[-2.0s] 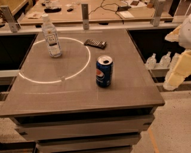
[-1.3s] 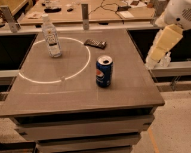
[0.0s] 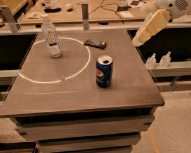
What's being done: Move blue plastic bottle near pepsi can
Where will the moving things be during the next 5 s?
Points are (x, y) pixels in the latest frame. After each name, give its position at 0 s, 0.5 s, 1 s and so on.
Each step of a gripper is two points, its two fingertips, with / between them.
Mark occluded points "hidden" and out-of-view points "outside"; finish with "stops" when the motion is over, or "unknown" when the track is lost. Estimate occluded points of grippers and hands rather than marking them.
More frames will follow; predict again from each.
robot gripper: (135, 43)/(141, 10) (121, 39)/(130, 6) (107, 34)/(118, 2) (94, 35)/(110, 2) (83, 29)/(100, 1) (78, 24)/(93, 1) (74, 24)/(88, 1) (69, 25)/(83, 2) (64, 28)/(77, 4) (60, 33)/(71, 7) (58, 39)/(67, 16)

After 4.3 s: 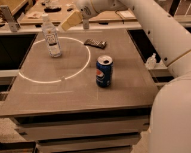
clear plastic tea bottle: (52, 37) (52, 37) (52, 37) (52, 37) (52, 37) (52, 37) (52, 37) (48, 39) (49, 37) (57, 33) (68, 33)
robot gripper: (60, 30)/(73, 5) (59, 37)/(68, 13) (57, 42)/(64, 22) (54, 45)/(60, 26) (48, 46)/(55, 28) (40, 47)/(49, 28) (36, 45)/(46, 29) (38, 41)/(44, 32) (40, 38)/(45, 31) (50, 34)/(54, 27) (61, 35)/(65, 27)

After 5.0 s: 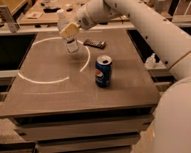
clear plastic tea bottle: (68, 33) (83, 38) (95, 42) (102, 43) (103, 43) (109, 43) (113, 45) (110, 48) (107, 49) (105, 49) (103, 50)
robot gripper: (61, 35)/(65, 27) (76, 40)/(80, 32) (89, 42)/(91, 35) (96, 43)/(98, 35) (97, 43)/(99, 35) (103, 44)/(105, 36) (106, 46)/(108, 37) (104, 49)/(106, 40) (101, 50)/(103, 41) (99, 50)/(101, 41) (98, 50)/(99, 42)

